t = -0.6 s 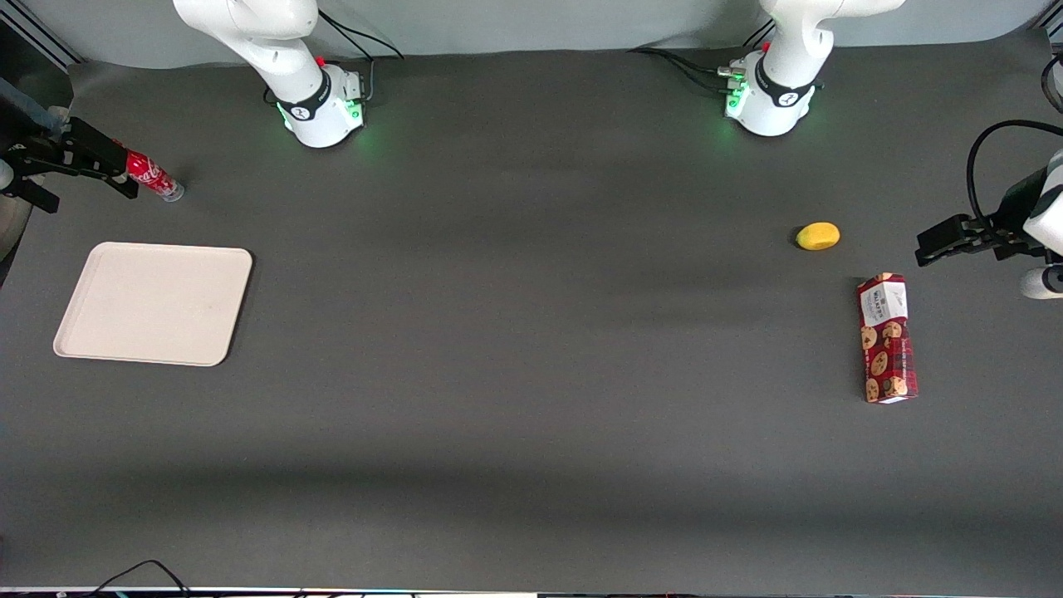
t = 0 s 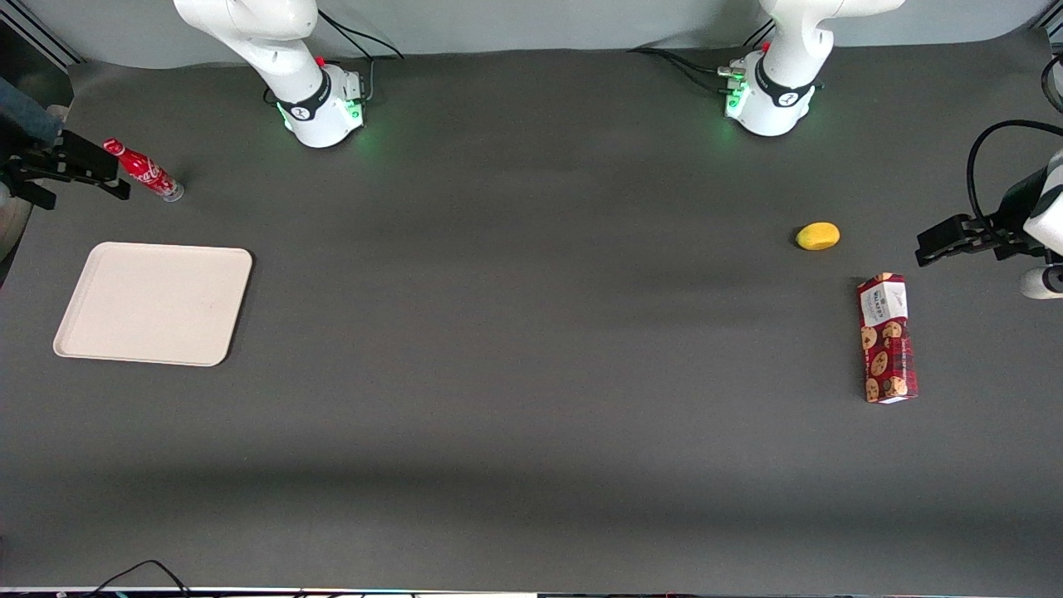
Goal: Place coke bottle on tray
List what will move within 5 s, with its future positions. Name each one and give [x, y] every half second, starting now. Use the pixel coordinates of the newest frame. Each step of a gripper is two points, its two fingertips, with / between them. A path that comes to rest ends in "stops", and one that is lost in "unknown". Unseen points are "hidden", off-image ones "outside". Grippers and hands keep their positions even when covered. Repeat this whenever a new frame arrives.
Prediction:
red coke bottle: [146, 171] [146, 171] [146, 171] [146, 171] [146, 171] [146, 171] [146, 171] [147, 171] [148, 172] [123, 174] [51, 195]
gripper: [59, 203]/[127, 194] [10, 156]/[70, 149] [77, 164]/[120, 155] [100, 159]/[140, 151] [97, 147]/[134, 139] [116, 147]/[124, 145] [114, 147]/[127, 144] [97, 150]/[135, 140] [113, 151]/[126, 147] [102, 153]/[116, 148] outside/[5, 151]

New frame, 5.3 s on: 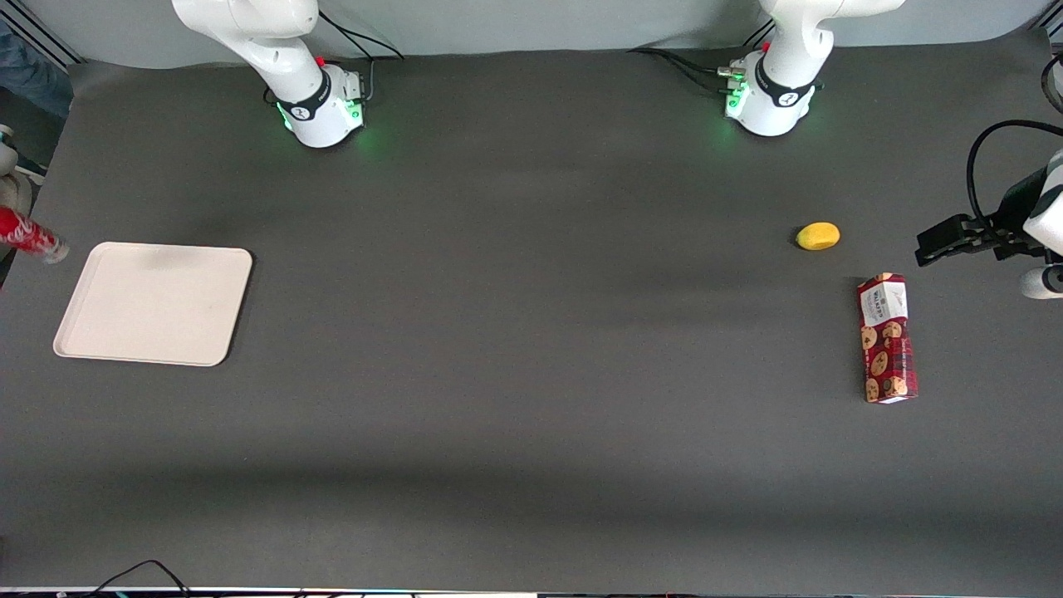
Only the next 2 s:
red coke bottle: [18, 231] [55, 285] [68, 292] stops
gripper: outside [14, 274]/[29, 265] [17, 281]/[42, 266] outside/[35, 252] outside/[57, 173]

